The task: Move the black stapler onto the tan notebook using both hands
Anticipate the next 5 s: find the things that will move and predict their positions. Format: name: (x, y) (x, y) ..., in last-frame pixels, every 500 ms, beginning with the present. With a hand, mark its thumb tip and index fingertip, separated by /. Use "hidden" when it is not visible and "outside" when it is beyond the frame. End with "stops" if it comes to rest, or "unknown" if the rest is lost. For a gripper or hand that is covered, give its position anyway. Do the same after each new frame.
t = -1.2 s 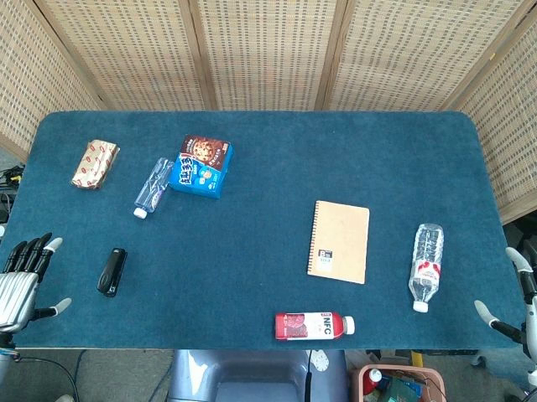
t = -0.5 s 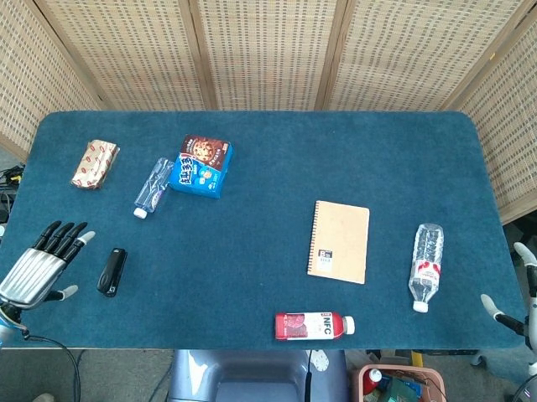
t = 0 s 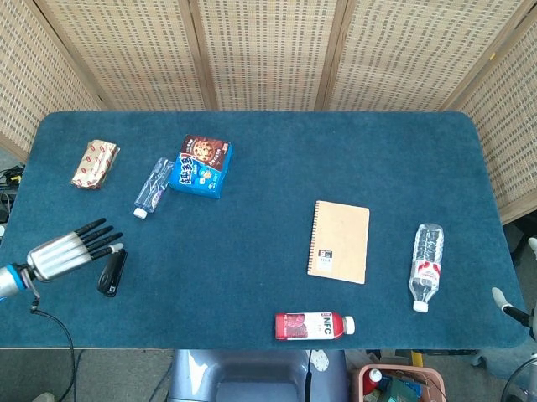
black stapler: (112, 272) (112, 272) (118, 267) (154, 249) (226, 238) (260, 245) (264, 246) stops
left robot hand: (96, 261)/(122, 246) (109, 276)/(139, 267) (109, 279)/(130, 269) (145, 264)/(166, 253) (219, 252)/(241, 245) (254, 260)/(277, 253) (264, 240)/(294, 230) (229, 219)/(257, 190) (127, 232)/(128, 175) (58, 261)/(36, 200) (59, 263)/(38, 201)
right robot hand: (494, 290)/(530, 240) (494, 288)/(530, 239) (497, 288)/(533, 239) (499, 288)/(535, 239) (504, 289)/(535, 242) (516, 291)/(535, 245) (515, 293)/(535, 245) (501, 291)/(527, 241) (445, 274)/(454, 222) (354, 255)/(321, 216) (300, 257)/(257, 235)

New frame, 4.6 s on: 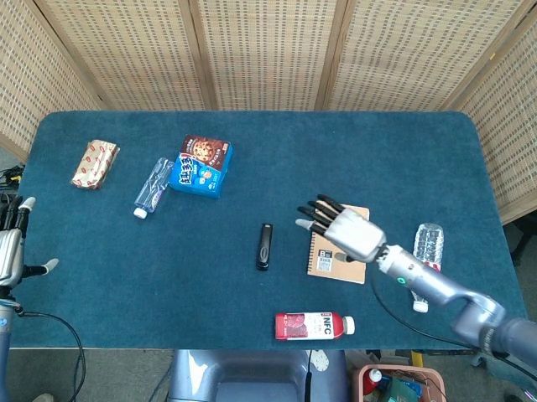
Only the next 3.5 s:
black stapler: (264, 246) (264, 246) (264, 246) (268, 248) (335, 234) (347, 248) stops
left robot hand: (56, 261)/(34, 199) (60, 264)/(39, 202) (61, 263)/(42, 201) (63, 261)/(44, 201) (70, 266)/(53, 204) (73, 269)/(57, 206) (73, 266)/(55, 203) (76, 270)/(60, 207)
right robot hand: (336, 255)/(297, 221) (290, 257)/(248, 238) (277, 250)/(254, 240) (274, 252)/(255, 241) (339, 240)/(323, 229) (352, 255)/(336, 245) (348, 255)/(317, 234) (380, 238)/(354, 205)

